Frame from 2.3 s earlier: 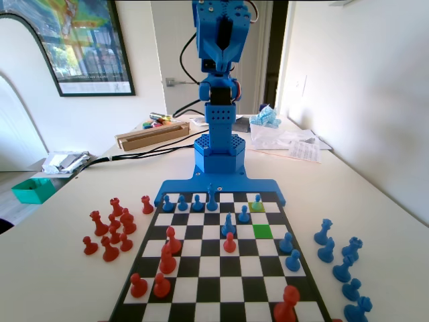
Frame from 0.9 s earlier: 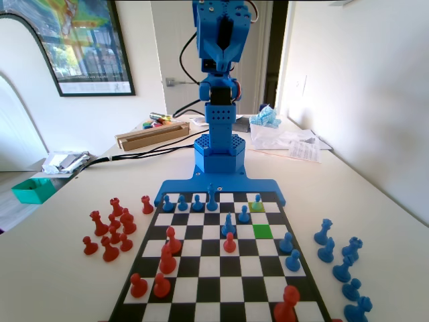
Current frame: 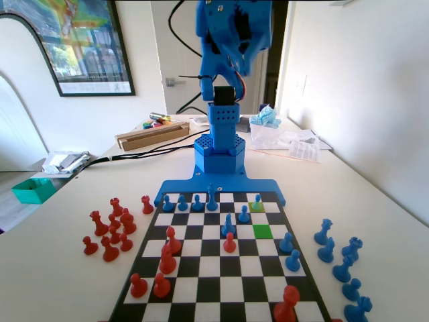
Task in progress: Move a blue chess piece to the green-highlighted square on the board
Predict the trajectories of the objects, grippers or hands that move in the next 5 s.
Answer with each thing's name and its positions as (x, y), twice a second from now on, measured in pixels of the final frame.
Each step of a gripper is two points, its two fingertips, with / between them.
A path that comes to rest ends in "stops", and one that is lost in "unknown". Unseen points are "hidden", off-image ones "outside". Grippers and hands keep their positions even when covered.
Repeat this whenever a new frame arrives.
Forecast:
blue pawn: (257, 203) (257, 203) (257, 203) (257, 203) (257, 203) (257, 203) (257, 203) (257, 203) (258, 206) (260, 209) (258, 217)
gripper: (241, 101)/(241, 101) (257, 147)/(257, 147) (252, 189)/(255, 189) (254, 196)/(263, 199) (250, 204)/(258, 207) (248, 208)/(256, 211) (251, 210)/(259, 213) (251, 213)/(259, 216) (251, 213)/(253, 213) (259, 217)/(260, 217) (253, 234)/(254, 235)

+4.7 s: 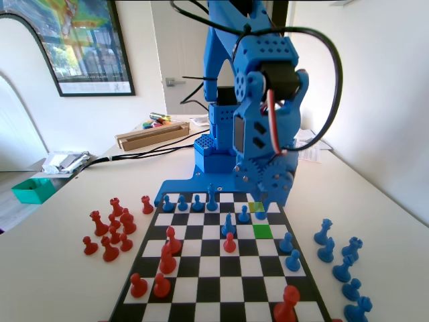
blue pawn: (261, 211) (261, 220) (264, 225) stops
gripper: (255, 223)/(256, 223) (254, 235)/(256, 236) (258, 237)/(260, 237) (257, 238)/(270, 243) (258, 207)/(269, 210) (242, 116)/(243, 116) (226, 103)/(226, 103) (222, 111)/(222, 111) (216, 91)/(216, 91) (214, 85)/(214, 85) (215, 85)/(215, 85)

